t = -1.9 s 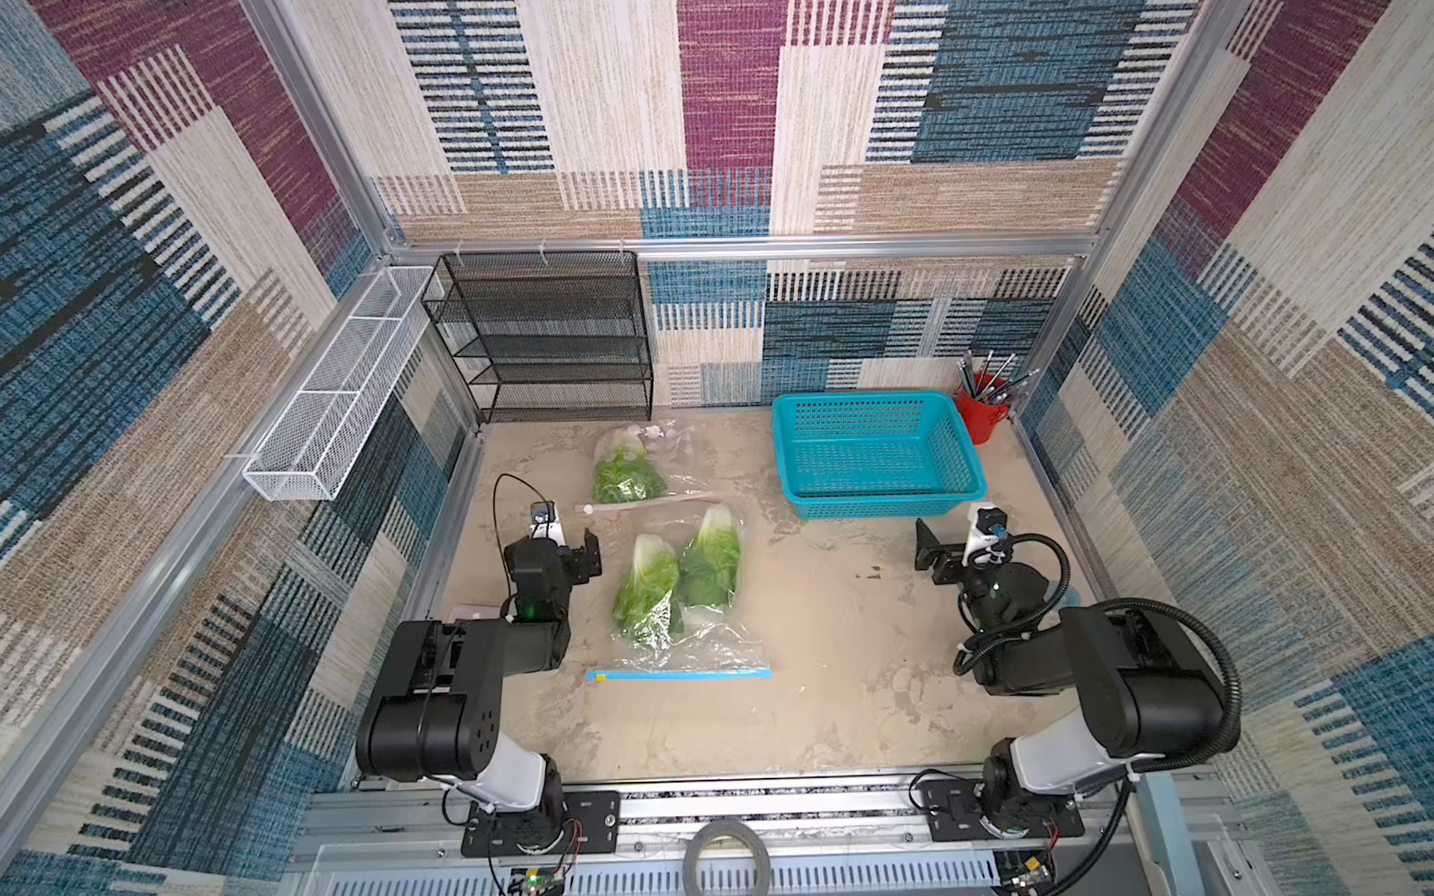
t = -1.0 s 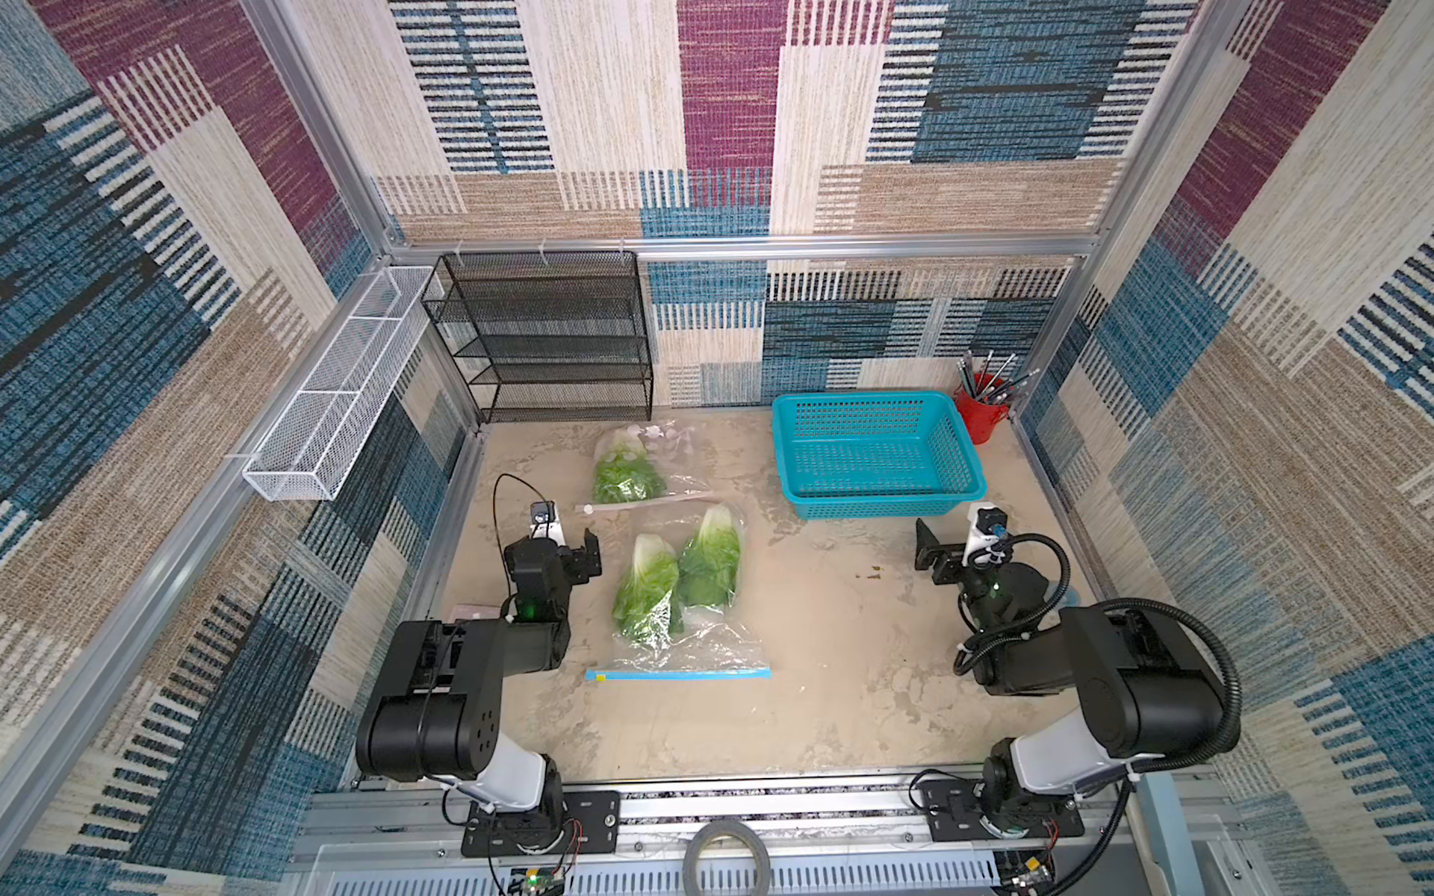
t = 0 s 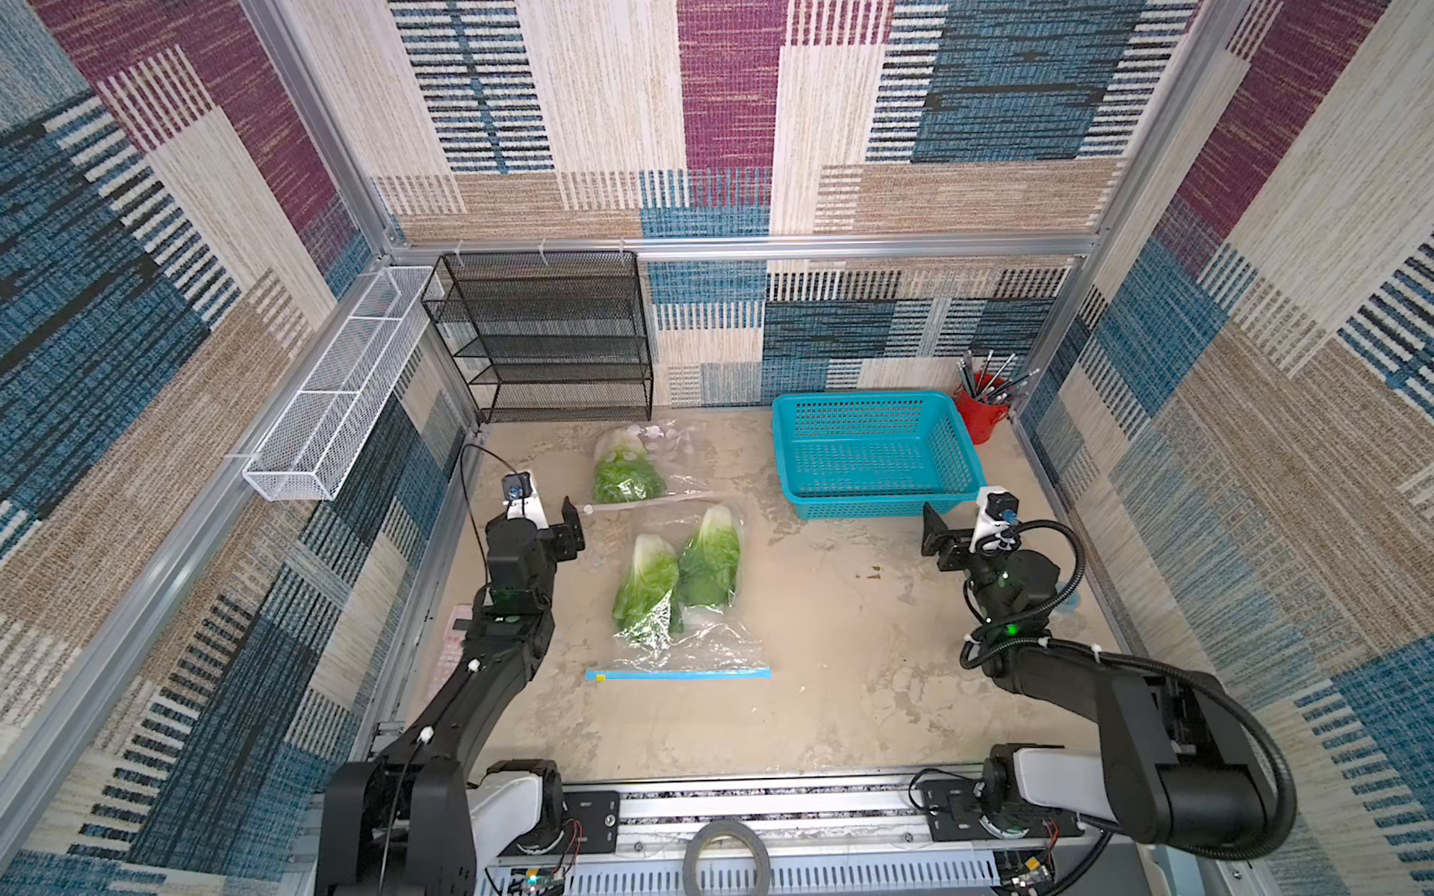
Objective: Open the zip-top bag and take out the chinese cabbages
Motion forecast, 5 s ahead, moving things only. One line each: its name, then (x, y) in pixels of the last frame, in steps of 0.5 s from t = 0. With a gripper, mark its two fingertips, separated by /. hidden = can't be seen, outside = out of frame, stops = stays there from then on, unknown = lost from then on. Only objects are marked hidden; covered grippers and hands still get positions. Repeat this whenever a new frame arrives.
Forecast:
robot's left gripper: (518, 508)/(567, 500) (556, 489)/(605, 488) (572, 548)/(618, 549) (570, 558)/(613, 558) (565, 558)/(608, 558) (554, 556)/(599, 554) stops
robot's right gripper: (926, 505)/(980, 502) (908, 509)/(959, 500) (792, 527)/(835, 498) (693, 623)/(723, 572) (669, 684)/(692, 624) (666, 721)/(687, 652) (670, 694)/(694, 636) (674, 692)/(698, 635) (676, 677)/(695, 631) (679, 644)/(679, 643) (655, 633)/(656, 632)

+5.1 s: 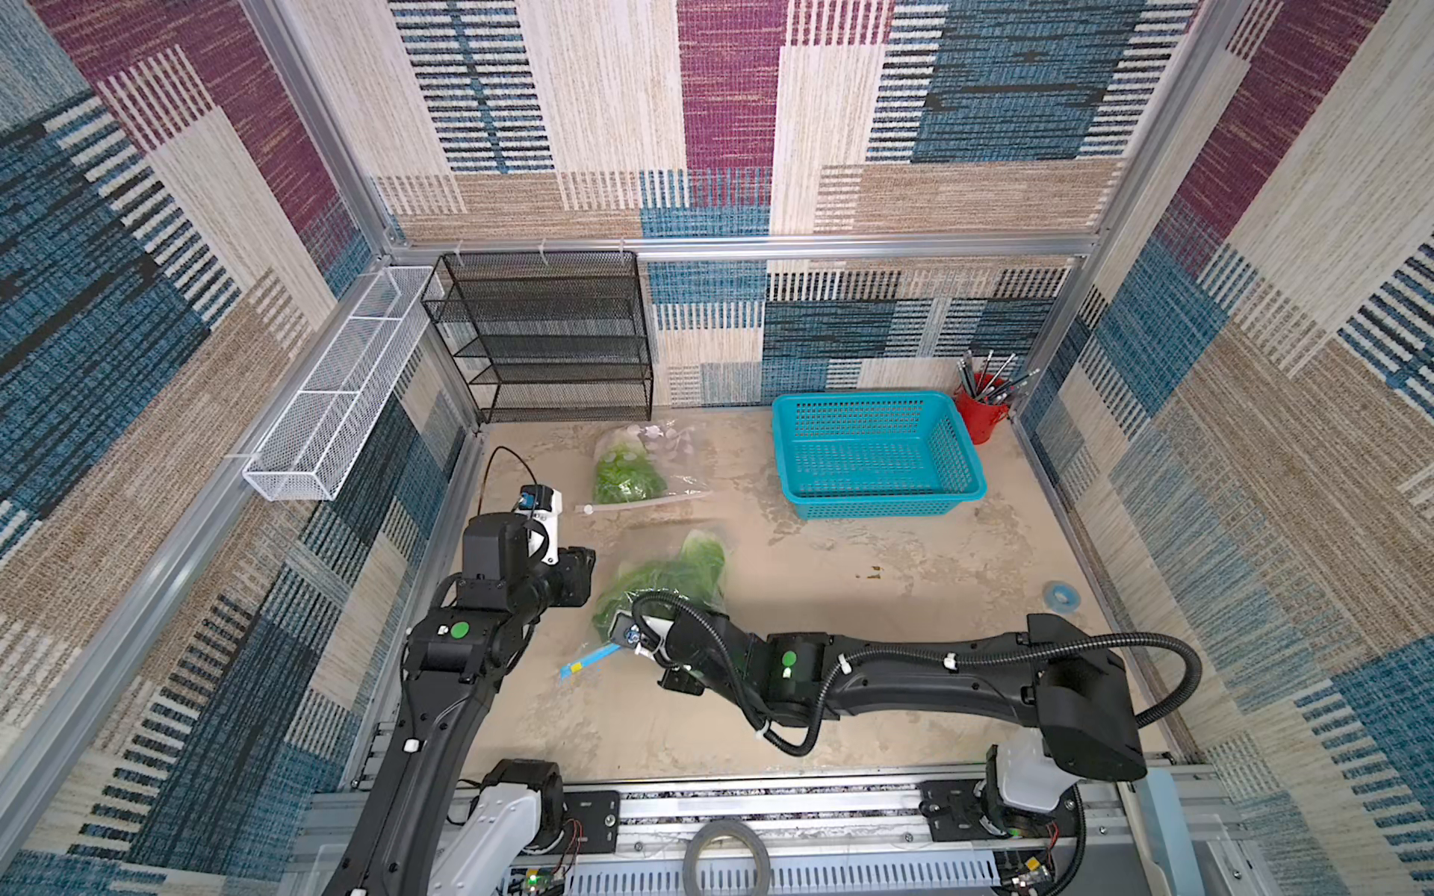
blue-zip bag with two cabbages: (666, 594) (670, 585) (677, 569) (682, 569) (688, 569) (688, 567) (690, 571) (690, 573) (691, 574) (698, 576) (703, 577)
robot's left gripper: (565, 556)/(594, 555) (580, 550)/(600, 553) (603, 547)/(619, 553) (607, 557)/(615, 561) (603, 559)/(620, 570) (603, 561)/(624, 577) (613, 561)/(629, 574) (623, 564)/(629, 569) (625, 567)/(626, 568) (634, 568)/(635, 569) (646, 572)/(647, 573)
robot's right gripper: (654, 627)/(655, 626) (666, 591)/(667, 589) (691, 557)/(692, 555) (691, 540)/(692, 538) (696, 528)/(697, 526) (696, 525)/(697, 523) (696, 531)/(696, 530) (695, 534)/(695, 532) (693, 540)/(698, 523) (682, 519)/(690, 478) (672, 545)/(669, 522)

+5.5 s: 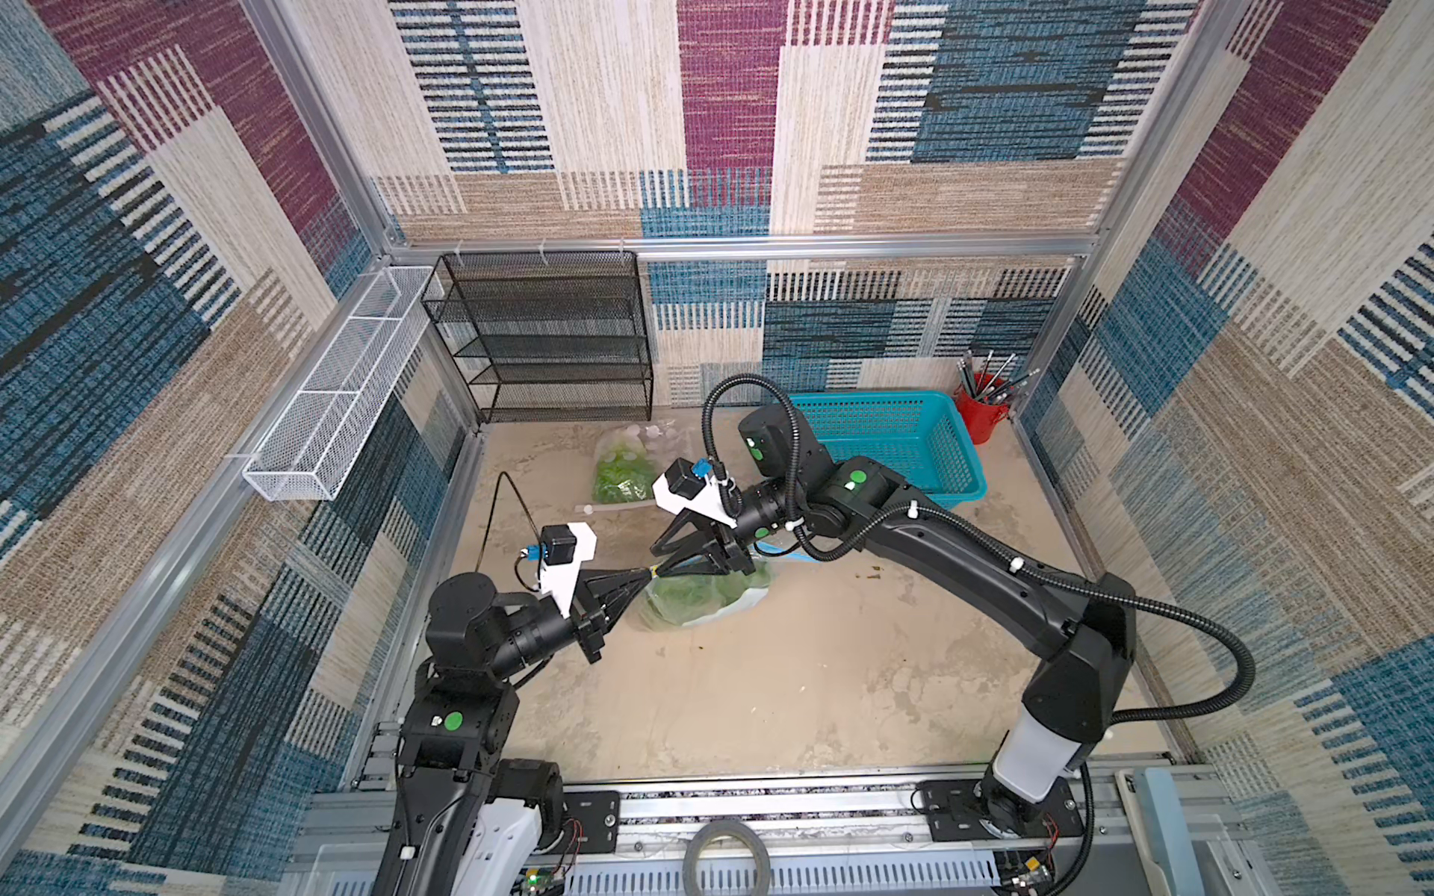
robot's left gripper: (648, 573)/(649, 573) (648, 573)/(649, 574) (645, 572)/(646, 573) (638, 571)/(638, 571) (633, 569)/(634, 570) (628, 566)/(628, 566) (616, 561)/(617, 562) (608, 558)/(609, 558) stops
robot's right gripper: (659, 571)/(654, 551) (653, 572)/(650, 560) (653, 570)/(652, 565) (664, 566)/(663, 561) (688, 563)/(688, 559) (708, 558)/(708, 554) (726, 551)/(726, 547) (737, 551)/(738, 547) (755, 553)/(756, 549) (774, 552)/(775, 548) (789, 555)/(790, 551)

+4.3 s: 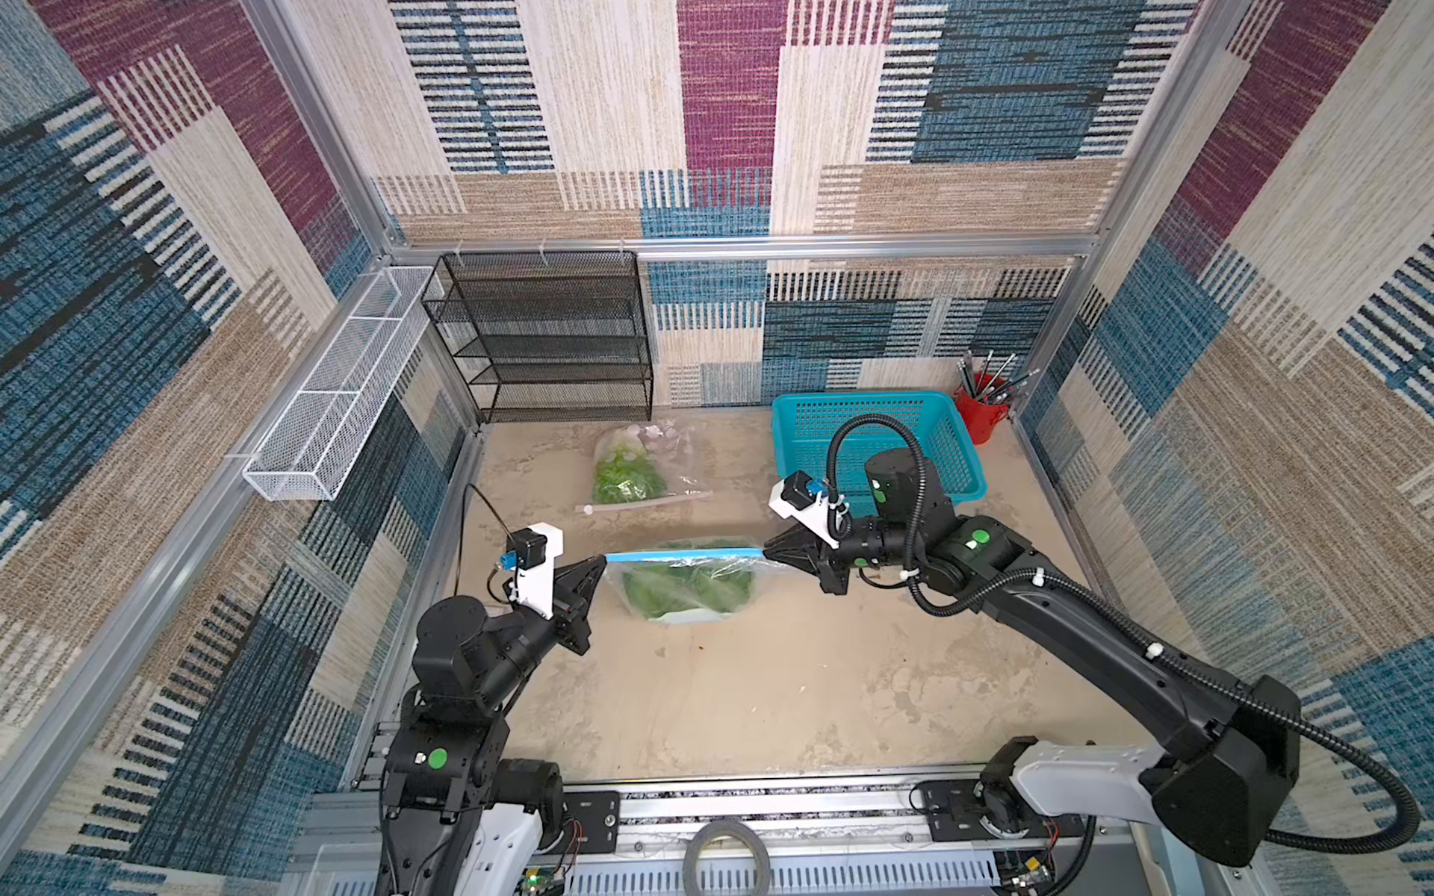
robot's left gripper: (601, 558)/(602, 558) (600, 557)/(601, 557) (602, 559)/(603, 559) (616, 560)/(617, 560) (629, 565)/(630, 566) (642, 581)/(643, 581) (614, 515)/(635, 530) (654, 505)/(671, 514) (672, 529)/(697, 544) (682, 537)/(682, 538) (651, 516)/(652, 516)
robot's right gripper: (767, 552)/(768, 548) (781, 554)/(782, 550) (794, 557)/(796, 553) (786, 548)/(788, 544) (774, 542)/(775, 538) (768, 528)/(769, 525) (768, 529)/(769, 526) (767, 529)/(768, 525) (764, 527)/(765, 523) (761, 526)/(762, 522) (762, 538)/(781, 479)

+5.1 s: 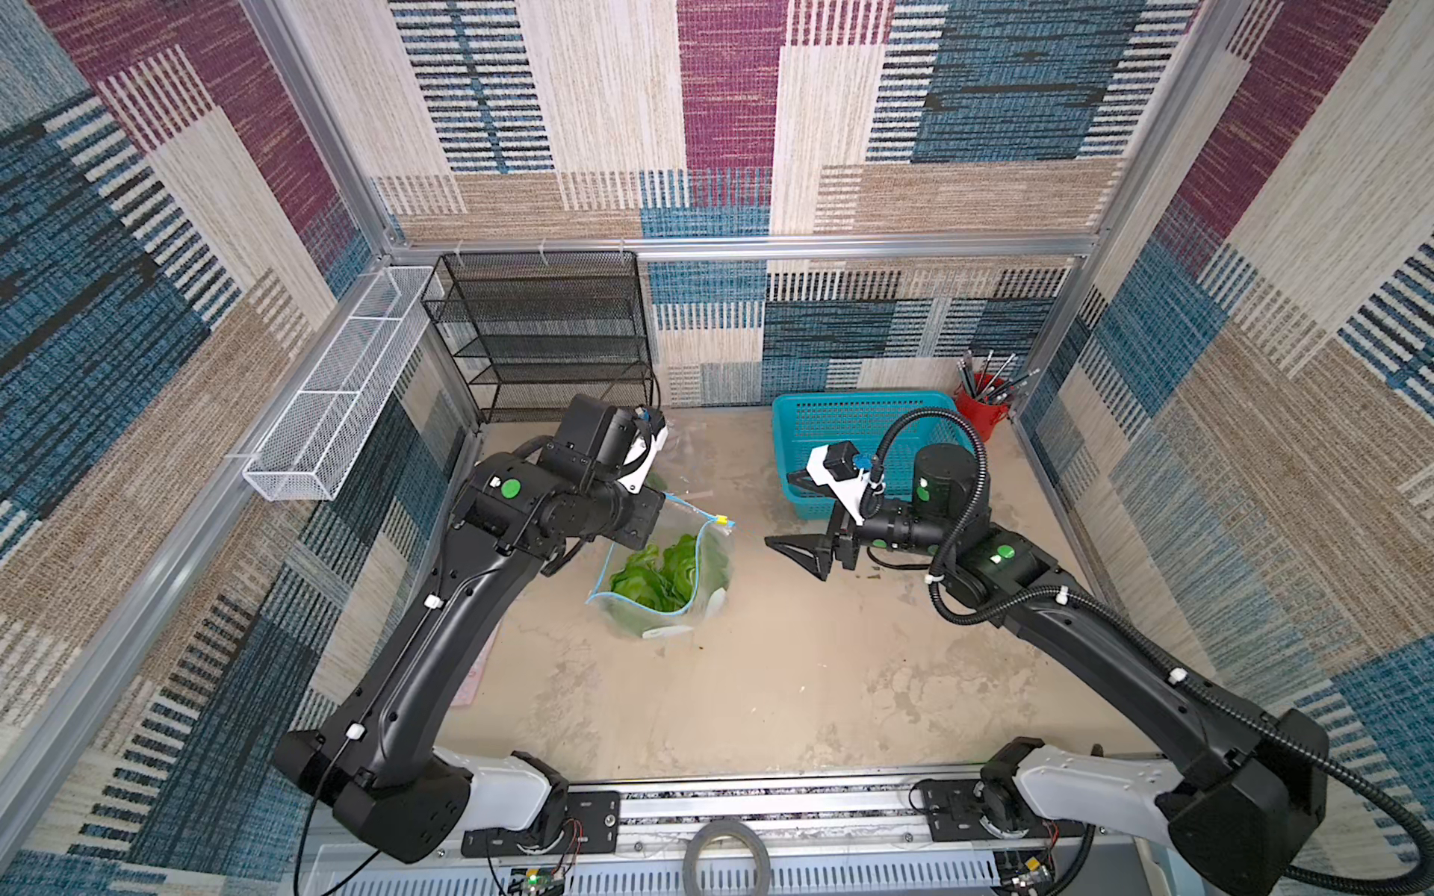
blue-zip bag with two cabbages: (663, 571) (631, 559) (646, 568) (670, 578) (685, 586) stops
robot's left gripper: (642, 508)/(643, 508) (595, 475)/(596, 475) (647, 507)/(648, 507) (711, 517)/(712, 517) (735, 520)/(749, 519) (701, 494)/(726, 494) (577, 520)/(616, 516) (555, 558)/(594, 543) (574, 594)/(608, 576) (588, 599)/(616, 578) (607, 597)/(623, 581)
robot's right gripper: (767, 539)/(787, 479) (777, 540)/(801, 479) (782, 547)/(808, 486) (777, 567)/(798, 513) (767, 585)/(784, 539) (755, 566)/(777, 532) (775, 575)/(802, 555) (774, 585)/(792, 575) (770, 577)/(780, 572) stops

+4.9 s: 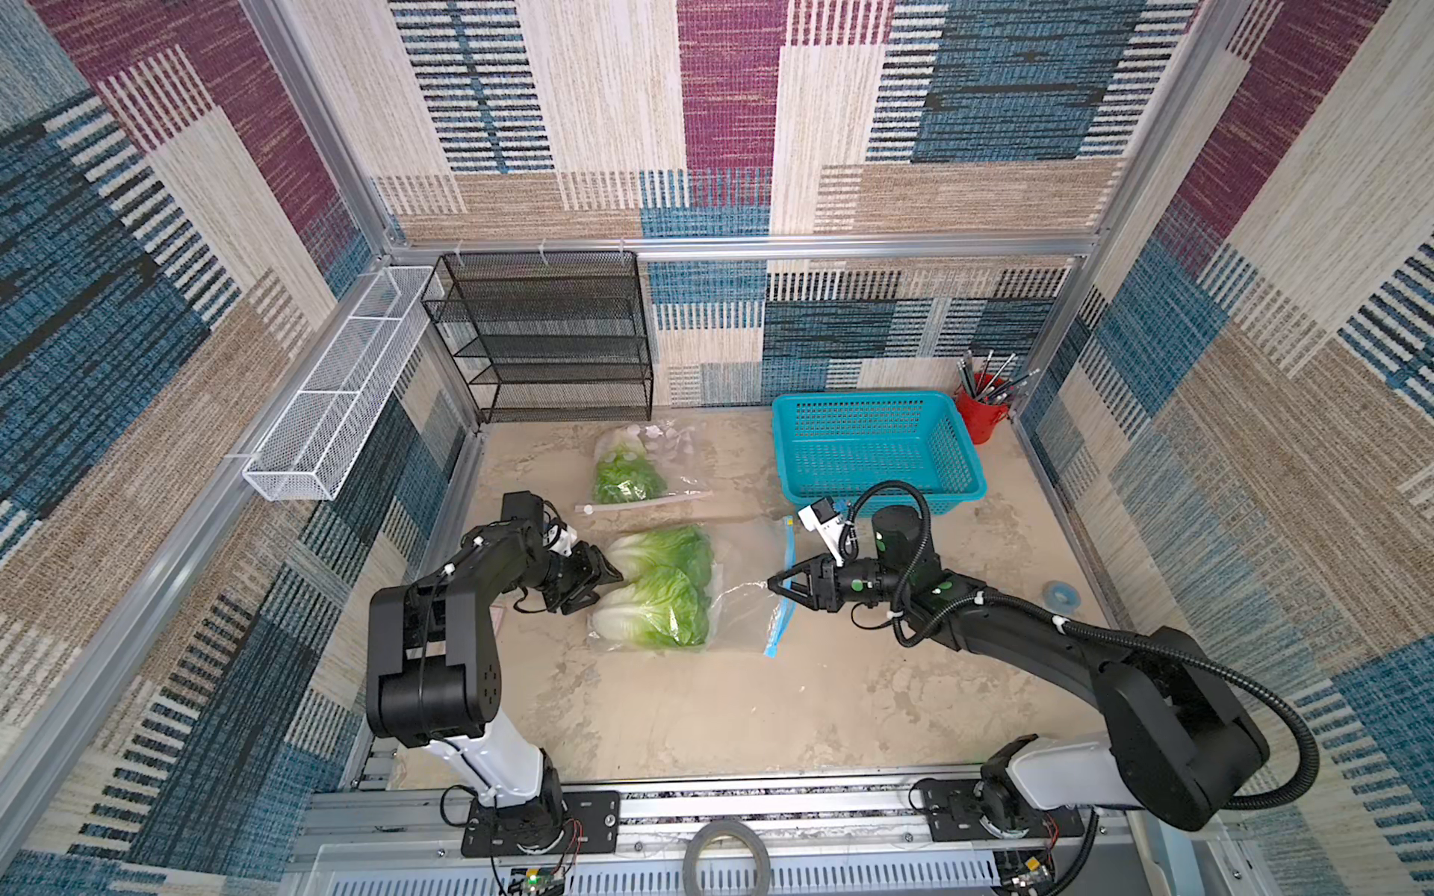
blue-zip bag with two cabbages: (686, 585) (688, 585) (692, 583) (691, 580) (690, 576) (695, 569) stops
robot's left gripper: (601, 598)/(622, 578) (617, 589)/(618, 588) (618, 578)/(618, 578) (619, 561)/(619, 561) (615, 534)/(615, 533) (631, 529)/(631, 529) (632, 533)/(632, 533) (606, 533)/(607, 533) (623, 508)/(623, 508) (641, 509)/(642, 509) (609, 529)/(609, 529)
robot's right gripper: (769, 584)/(776, 579) (765, 580)/(773, 575) (765, 579)/(776, 572) (769, 577)/(777, 574) (777, 585)/(777, 585) (778, 585)/(779, 585) (785, 578)/(786, 578) (806, 581)/(807, 581) stops

